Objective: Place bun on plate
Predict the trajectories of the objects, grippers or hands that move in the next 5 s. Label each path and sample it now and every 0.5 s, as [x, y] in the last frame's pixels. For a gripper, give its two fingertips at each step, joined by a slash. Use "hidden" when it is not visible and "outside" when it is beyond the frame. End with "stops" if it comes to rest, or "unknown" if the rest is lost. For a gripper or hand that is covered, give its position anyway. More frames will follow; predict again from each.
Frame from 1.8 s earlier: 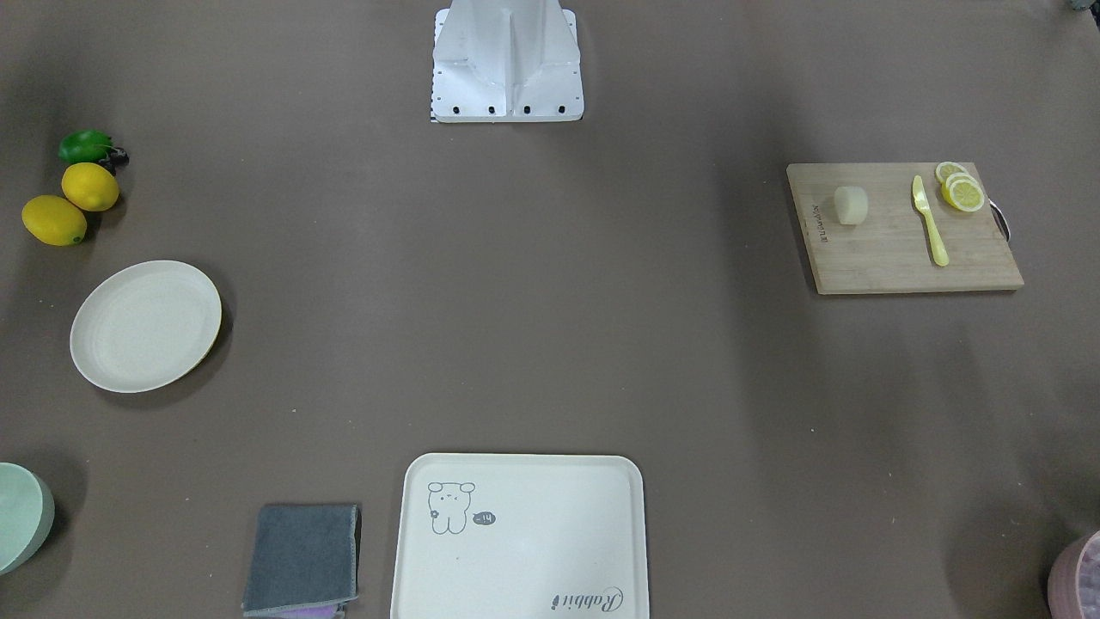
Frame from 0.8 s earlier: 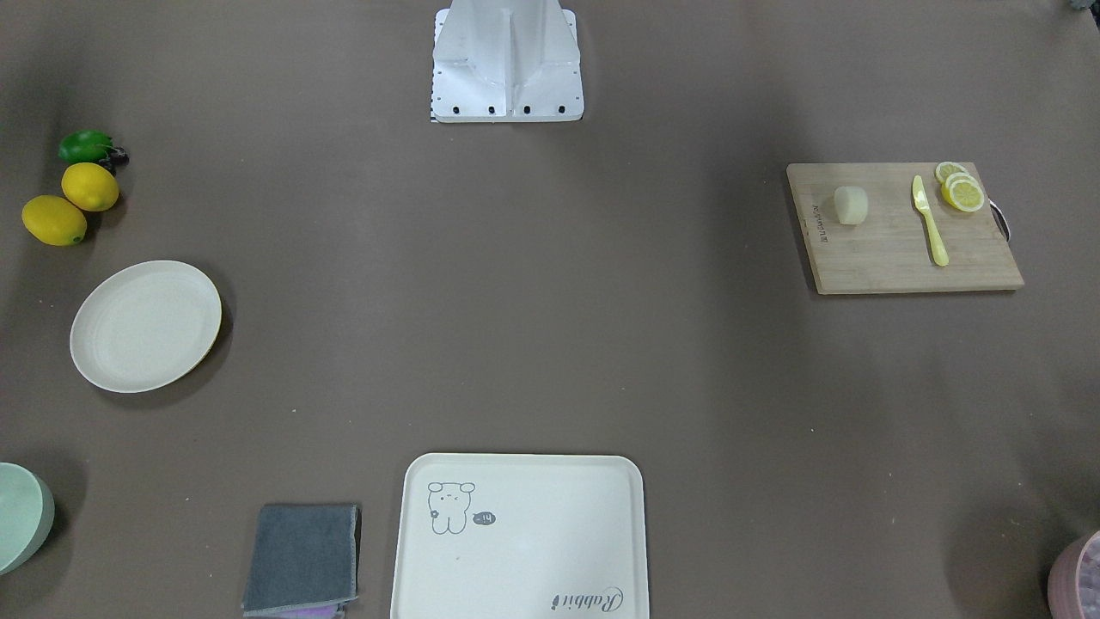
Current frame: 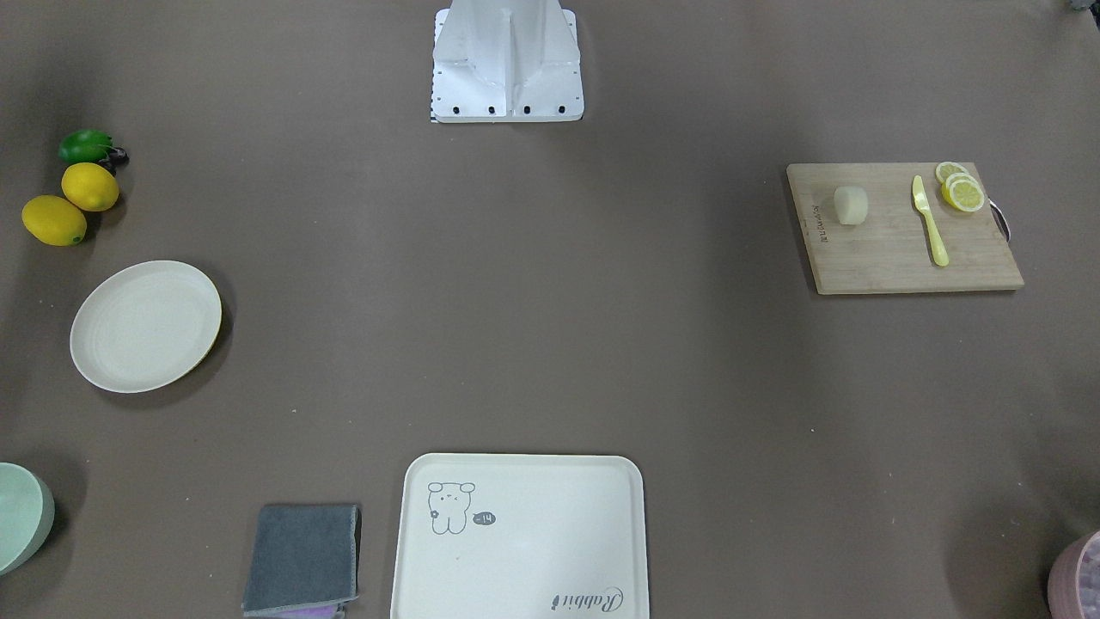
round cream plate: [146, 327] [146, 327] [146, 327] [146, 327] [171, 319] [206, 308] [272, 299] [428, 294] [523, 270] [546, 267] [548, 269]
robot's left gripper: outside outside/[1098, 194] outside/[1092, 193] outside/[1091, 192] outside/[1091, 192] outside/[1091, 192] outside/[1091, 192] outside/[1092, 193] outside/[1092, 195] outside/[1091, 194] [1069, 218]/[1011, 190]
robot's right gripper: outside outside [24, 293]/outside [92, 323]/[50, 321] [111, 318]/[89, 317] [125, 307]/[121, 307] [206, 284]/[204, 284] [376, 281]/[374, 281] [483, 247]/[480, 247] [496, 252]/[462, 248] [419, 258]/[359, 250]

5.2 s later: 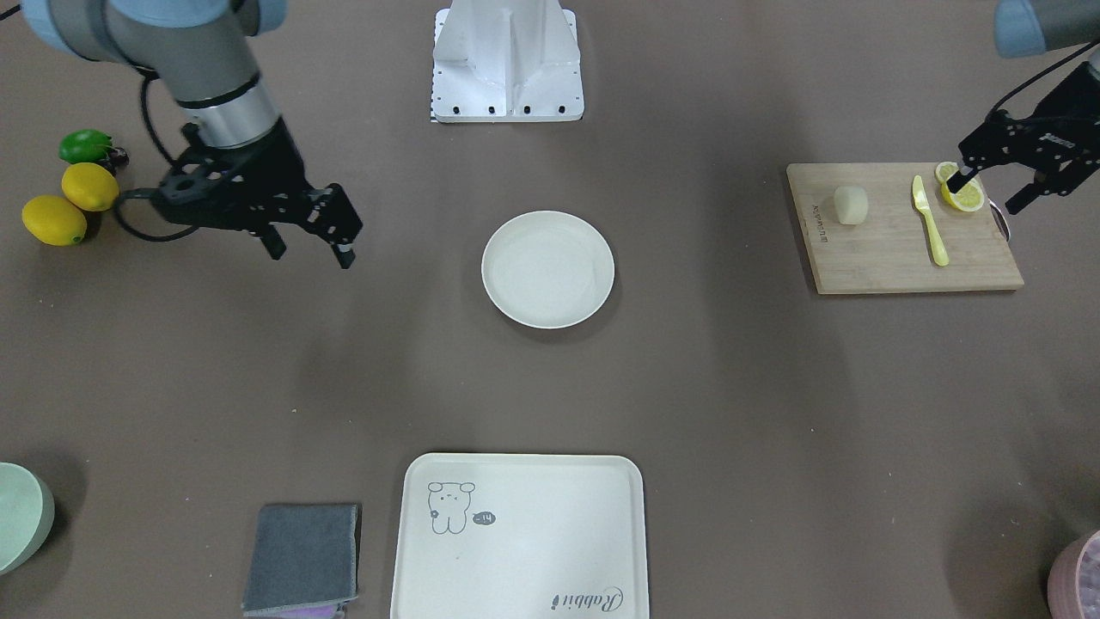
pale steamed bun: [851, 205] [851, 205] [851, 205] [851, 205] [820, 211] [751, 224] [681, 238] [632, 251] [591, 264] [550, 276] [548, 277]
robot's left gripper: [1010, 213]/[954, 192] [943, 208]/[889, 194] [889, 213]/[836, 204] [872, 217]/[827, 209] [850, 216]/[833, 212] [805, 213]/[791, 209] [673, 254]/[659, 250] [575, 272]/[559, 269] [558, 272]/[529, 266] [597, 264]/[539, 253] [749, 242]/[681, 233]
robot's right gripper: [349, 264]/[285, 256] [127, 263]/[51, 265] outside outside outside outside outside outside outside outside outside

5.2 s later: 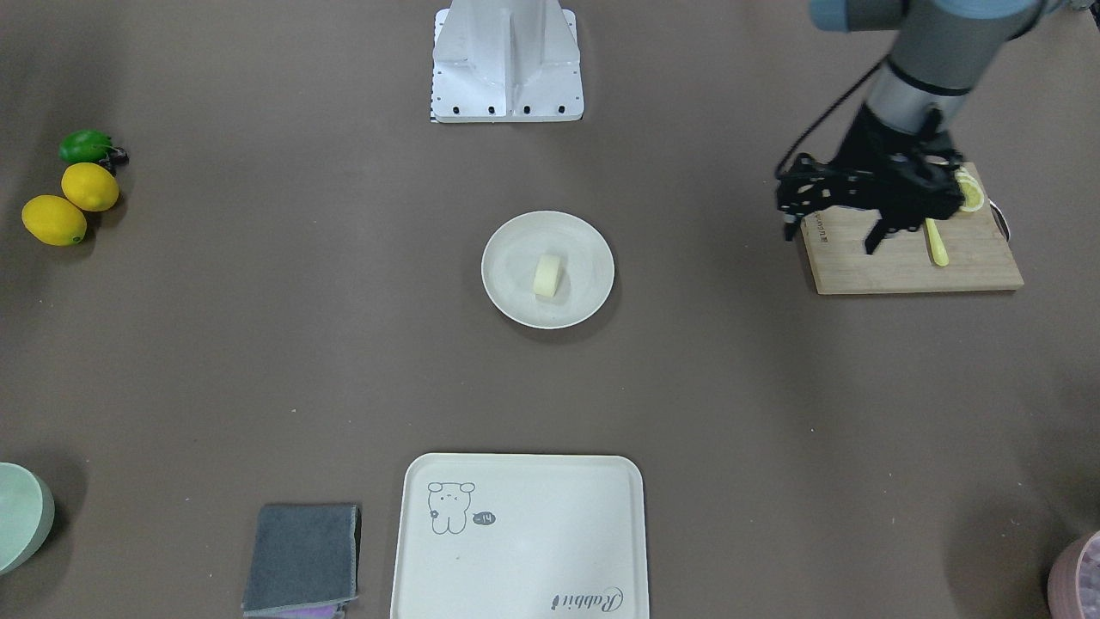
robot's left gripper: [856, 252]/[782, 239] outside/[1061, 263] outside outside outside outside stops

